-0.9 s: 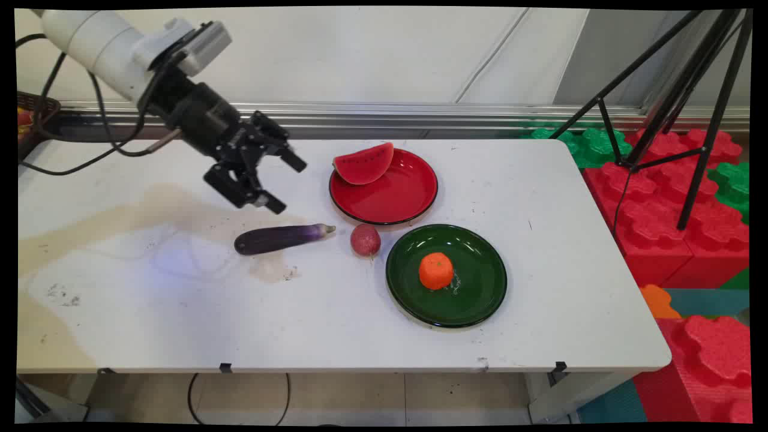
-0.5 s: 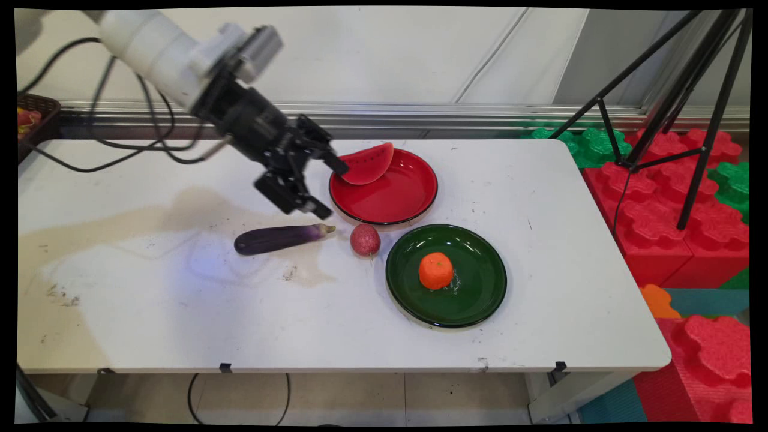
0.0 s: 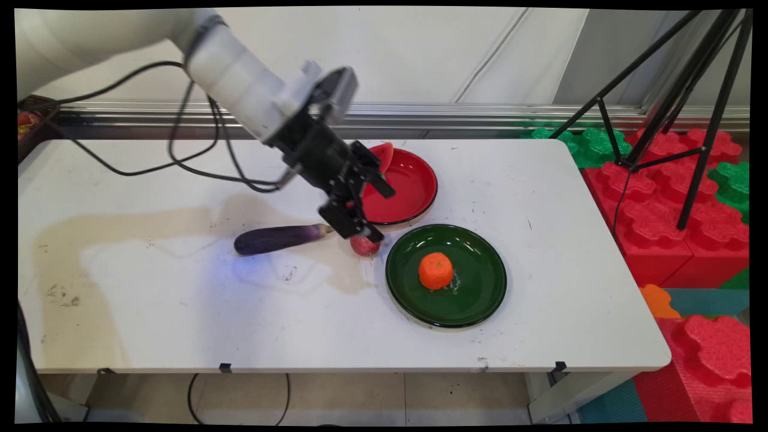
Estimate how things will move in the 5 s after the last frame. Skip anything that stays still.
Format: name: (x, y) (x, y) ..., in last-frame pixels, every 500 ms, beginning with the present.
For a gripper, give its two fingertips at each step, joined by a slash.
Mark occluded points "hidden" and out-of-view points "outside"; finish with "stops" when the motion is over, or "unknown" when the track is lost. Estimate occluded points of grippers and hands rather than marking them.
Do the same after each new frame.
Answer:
orange tangerine: (436, 270) (436, 270) (436, 270) (436, 270) (436, 270) (436, 270) (438, 269) (433, 253) (427, 237) (414, 221) (379, 212)
black two-finger gripper: (379, 239)/(391, 196) (400, 259)/(409, 216) (409, 276)/(417, 235) (413, 285)/(423, 244) (421, 286)/(431, 245) (431, 284)/(439, 252) (436, 282)/(442, 256) (431, 266)/(437, 240) (426, 250)/(432, 225) (412, 233)/(418, 209) (376, 226)/(383, 200)

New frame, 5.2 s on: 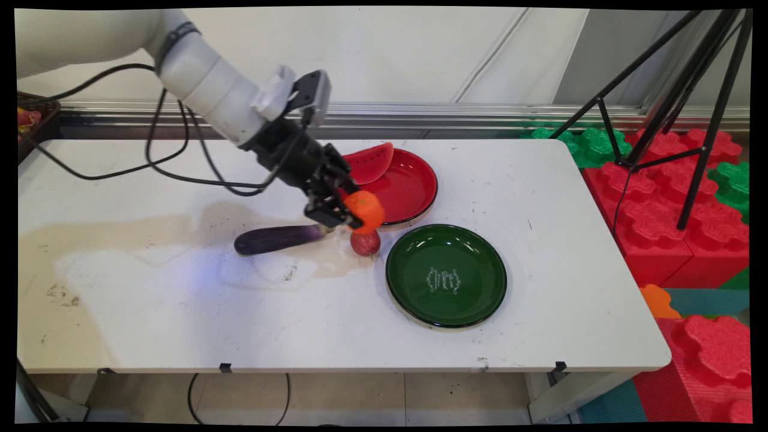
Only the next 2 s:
orange tangerine: (364, 212) (324, 226) (306, 246) (301, 257) (300, 266)
black two-finger gripper: (360, 226)/(367, 200) (320, 240)/(328, 214) (301, 259)/(310, 234) (296, 269)/(305, 246) (296, 276)/(306, 239)

